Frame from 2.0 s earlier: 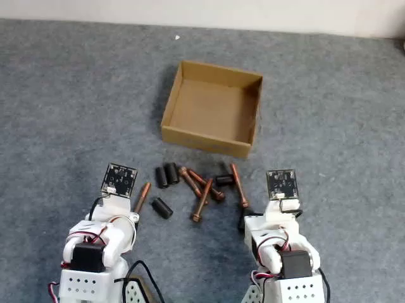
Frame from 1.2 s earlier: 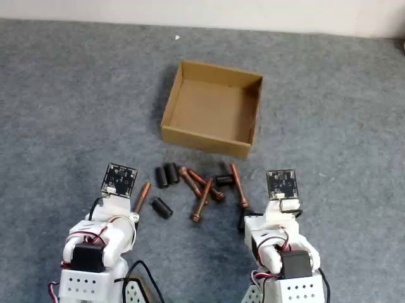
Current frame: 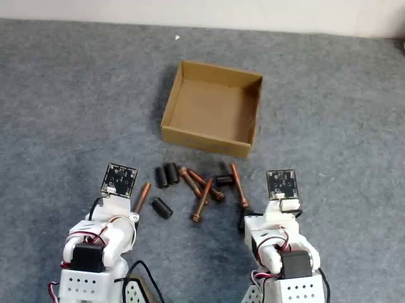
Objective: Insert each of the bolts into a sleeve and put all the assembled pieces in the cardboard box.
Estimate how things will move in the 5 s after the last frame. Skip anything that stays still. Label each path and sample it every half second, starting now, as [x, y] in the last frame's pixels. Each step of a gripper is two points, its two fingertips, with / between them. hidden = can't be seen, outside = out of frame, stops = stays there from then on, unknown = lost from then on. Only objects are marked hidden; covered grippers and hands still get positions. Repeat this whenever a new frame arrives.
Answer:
left gripper: [116, 213]/[123, 215] [116, 213]/[123, 215] [116, 213]/[123, 215] [116, 213]/[123, 215] [116, 210]/[123, 211] [116, 207]/[123, 208] [119, 202]/[128, 203] [141, 188]/[153, 189] [162, 174]/[178, 175] [172, 173]/[192, 173] [174, 178]/[195, 176]
right gripper: [248, 210]/[267, 213] [248, 210]/[267, 213] [249, 207]/[270, 210] [239, 218]/[258, 218] [240, 217]/[256, 218] [240, 216]/[254, 217] [243, 213]/[255, 214] [255, 202]/[266, 205] [267, 192]/[278, 197] [272, 187]/[283, 193] [272, 187]/[283, 193]

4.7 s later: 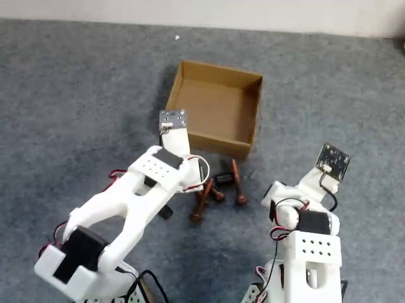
black sleeve: hidden hidden hidden hidden hidden hidden [253, 177] [214, 167] [194, 167] [195, 165] [195, 168]
copper bolt: [193, 185] [193, 185] [193, 185] [193, 185] [185, 191] [189, 163] [178, 144] [161, 131] [175, 138] [187, 145] [195, 166]
left gripper: [173, 176]/[195, 175] [175, 179]/[195, 177] [177, 182]/[195, 179] [178, 184]/[195, 181] [180, 184]/[188, 182] [184, 156]/[192, 155] [171, 136]/[180, 137] [156, 125]/[166, 124] [169, 134]/[179, 132] [180, 138]/[190, 137] [182, 159]/[204, 165]
right gripper: [272, 187]/[283, 193] [272, 187]/[282, 193] [271, 187]/[282, 193] [271, 187]/[282, 193] [271, 187]/[282, 193] [271, 187]/[282, 193] [246, 175]/[260, 177] [206, 168]/[221, 162] [187, 171]/[201, 161] [189, 171]/[201, 158] [190, 171]/[203, 157]

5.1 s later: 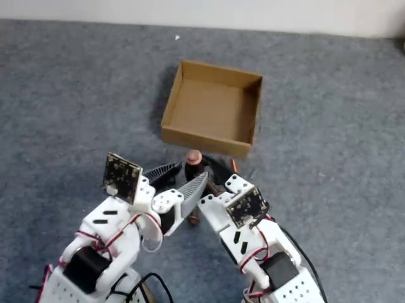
black sleeve: [195, 169] [223, 165] [222, 152] [223, 134] [231, 108] [238, 118] [244, 128] stops
copper bolt: [197, 170] [225, 165] [224, 156] [224, 141] [231, 114] hidden hidden hidden hidden [244, 134] [244, 134]
left gripper: [182, 163]/[208, 172] [129, 154]/[154, 153] [114, 158]/[129, 159] [103, 162]/[109, 163] [101, 162]/[108, 164] [96, 163]/[103, 164] [91, 163]/[97, 165] [88, 164]/[95, 165] [86, 164]/[92, 166] stops
right gripper: [190, 172]/[204, 157] [215, 163]/[231, 157] [214, 152]/[230, 147] [215, 136]/[230, 132] [223, 109]/[237, 106] [223, 113]/[240, 110] [222, 117]/[243, 114] [200, 138]/[220, 134] [179, 160]/[197, 153] [162, 177]/[178, 170] [174, 163]/[186, 159]

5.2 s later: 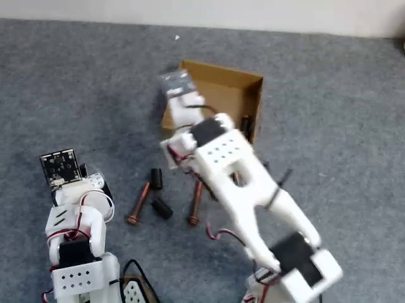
black sleeve: hidden hidden hidden hidden [346, 165] [346, 165] [346, 165] [343, 164] [314, 162] [253, 161] [219, 162]
copper bolt: [208, 184] [208, 184] [208, 184] [208, 184] [208, 184] [208, 184] [208, 184] hidden hidden [144, 133] [147, 133]
copper bolt: [196, 203] [196, 203] [196, 203] [196, 203] [196, 203] [196, 203] [195, 208] [190, 213] stops
left gripper: [84, 165]/[90, 166] [84, 165]/[91, 166] [118, 165]/[123, 172] [151, 165]/[154, 177] [178, 167]/[180, 183] [197, 172]/[196, 191] [207, 178]/[203, 192] [206, 175]/[204, 182] [189, 159]/[190, 166] [156, 140]/[163, 143] [143, 129]/[152, 130]
right gripper: [181, 155]/[194, 151] [227, 164]/[240, 163] [269, 162]/[282, 166] [311, 160]/[324, 169] [337, 159]/[349, 171] [337, 159]/[349, 171] [337, 159]/[349, 171] [334, 158]/[346, 170] [305, 157]/[319, 167] [245, 161]/[260, 164] [211, 163]/[226, 162]

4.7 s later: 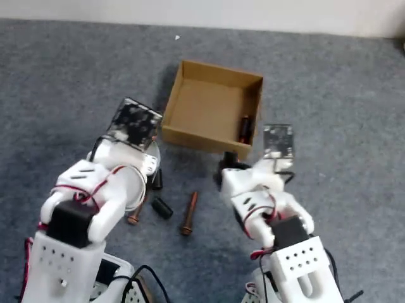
black sleeve: [229, 161] [212, 162] [196, 163] [190, 165] [185, 167] [185, 167] [186, 167] [186, 168] [202, 158] [227, 171] [229, 142]
copper bolt: [144, 133] [148, 133] [152, 133] [162, 134] [171, 136] [175, 144] [181, 155] [186, 167] [203, 161] [227, 175] [229, 148]
left gripper: [143, 132]/[153, 134] [143, 128]/[152, 127] [143, 124]/[152, 120] [153, 126]/[163, 122] [163, 128]/[173, 124] [168, 135]/[177, 131] [176, 146]/[186, 144] [175, 158]/[194, 162] [148, 152]/[173, 156] [101, 161]/[112, 169] [85, 172]/[94, 176]
right gripper: [221, 162]/[237, 163] [204, 164]/[220, 162] [187, 166]/[202, 160] [182, 170]/[197, 160] [177, 174]/[192, 160] [178, 174]/[191, 159] [180, 175]/[193, 159] [181, 175]/[195, 159] [195, 160]/[211, 152] [218, 171]/[235, 170] [221, 144]/[236, 142]

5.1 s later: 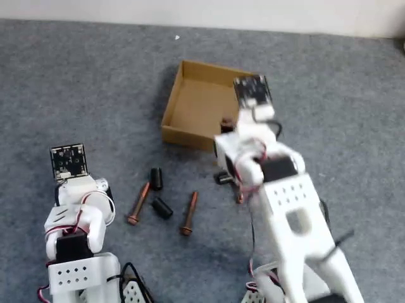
black sleeve: [228, 133] [225, 106] [233, 113] hidden hidden [235, 116] stops
copper bolt: [228, 140] [224, 113] [232, 120] hidden hidden [234, 122] stops
black sleeve: [156, 179] [156, 179] [156, 179] [156, 179] [156, 179] [156, 179] [159, 176] hidden hidden hidden [268, 171]
left gripper: [84, 174]/[92, 177] [79, 176]/[88, 177] [78, 176]/[87, 177] [67, 183]/[76, 180] [64, 184]/[72, 181] [63, 184]/[72, 181] [63, 184]/[72, 181] [63, 184]/[72, 181] [77, 184]/[85, 182] [100, 183]/[109, 184] [119, 182]/[127, 185]
right gripper: [220, 136]/[235, 134] [218, 108]/[232, 107] [222, 113]/[240, 112] [207, 120]/[227, 116] [183, 143]/[201, 138] [160, 169]/[174, 164] [153, 177]/[166, 172] [172, 163]/[185, 159] [202, 159]/[216, 157] [234, 165]/[249, 166] [259, 170]/[275, 174]

